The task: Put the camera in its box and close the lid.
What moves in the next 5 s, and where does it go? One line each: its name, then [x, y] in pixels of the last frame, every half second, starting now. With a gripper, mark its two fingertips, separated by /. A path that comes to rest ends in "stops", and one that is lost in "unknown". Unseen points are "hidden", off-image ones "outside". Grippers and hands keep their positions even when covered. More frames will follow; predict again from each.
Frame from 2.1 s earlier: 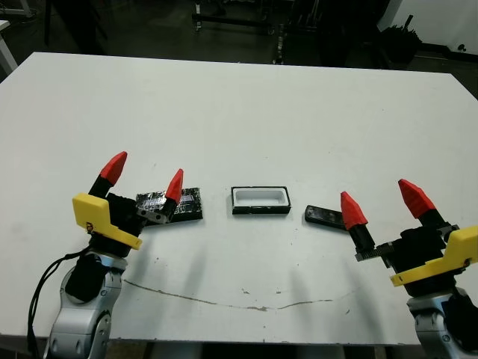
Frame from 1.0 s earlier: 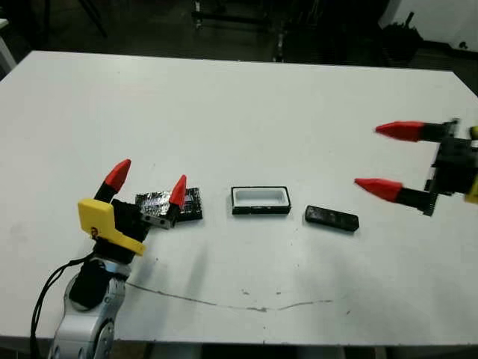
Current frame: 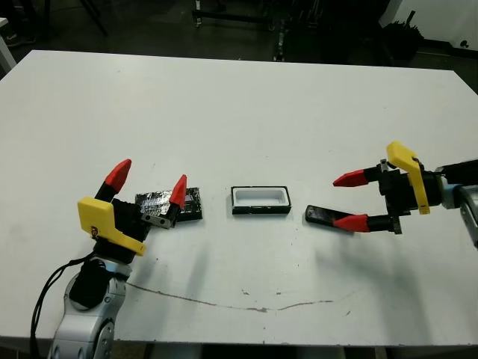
black camera: [332, 218] [332, 218] [332, 218] [332, 218] [333, 215] [334, 211] [306, 201] [271, 190] [251, 184] [255, 187] [260, 190]
right gripper: [333, 223]/[333, 184] [326, 229]/[326, 190] [323, 236]/[323, 197] [319, 233]/[323, 203] [319, 226]/[324, 203] [320, 218]/[325, 202] [292, 208]/[297, 193] [257, 198]/[261, 182] [238, 193]/[241, 177] [243, 196]/[245, 180] [247, 199]/[249, 184]

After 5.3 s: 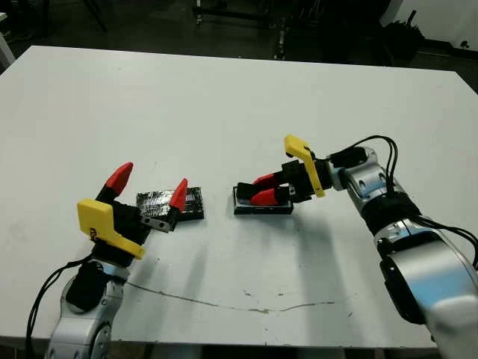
right gripper: [249, 201]/[251, 185] [254, 202]/[255, 186] [257, 204]/[257, 187] [264, 215]/[260, 189] [278, 203]/[277, 165] [304, 163]/[312, 119] [302, 161]/[311, 129] [292, 170]/[301, 155] [287, 174]/[294, 167] [286, 172]/[290, 169] [284, 181]/[287, 179]

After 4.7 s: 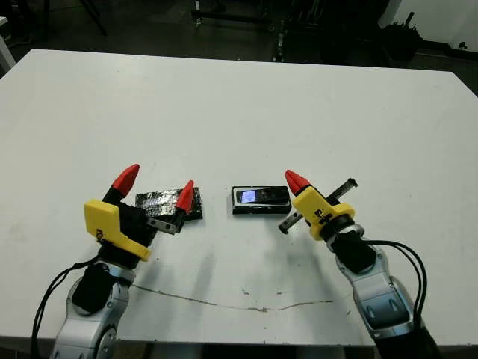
left gripper: [138, 165]/[193, 180] [139, 165]/[194, 181] [137, 164]/[192, 181] [134, 162]/[189, 179] [133, 118]/[168, 171] [171, 150]/[172, 200] [176, 159]/[178, 206] [168, 173]/[171, 217] [165, 176]/[168, 220] [162, 180]/[166, 222] [161, 185]/[166, 217]
right gripper: [285, 172]/[288, 170] [282, 184]/[285, 182] [286, 181]/[290, 178] [296, 171]/[300, 168] [355, 188]/[360, 185] [358, 194]/[364, 190] [359, 193]/[364, 189] [361, 193]/[366, 189] [363, 193]/[369, 189] stops

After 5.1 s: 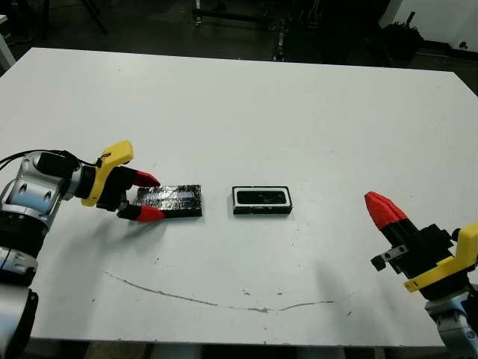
glossy black box lid: [169, 202] [175, 197] [190, 175] [226, 179] [230, 185] [235, 191] [243, 194] [251, 197] [266, 198] stops
left gripper: [161, 185]/[166, 215] [161, 186]/[167, 212] [176, 170]/[184, 191] [209, 172]/[218, 194] [215, 177]/[222, 200] [220, 183]/[226, 206] [228, 184]/[233, 209] [237, 185]/[241, 212] [252, 185]/[257, 213] [251, 184]/[253, 218] [249, 183]/[248, 222]

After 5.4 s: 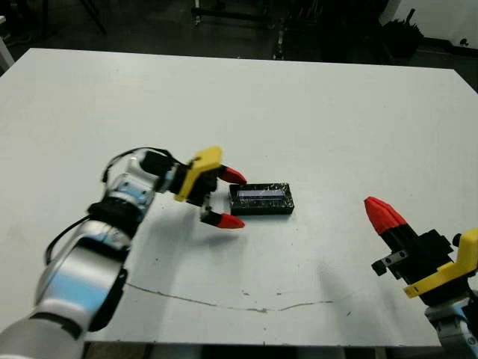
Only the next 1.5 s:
left gripper: [247, 182]/[245, 226] [212, 177]/[219, 208] [177, 172]/[192, 189] [143, 167]/[166, 171]
right gripper: [364, 200]/[370, 197] [367, 198]/[372, 195] [369, 195]/[375, 193] [372, 193]/[377, 191]

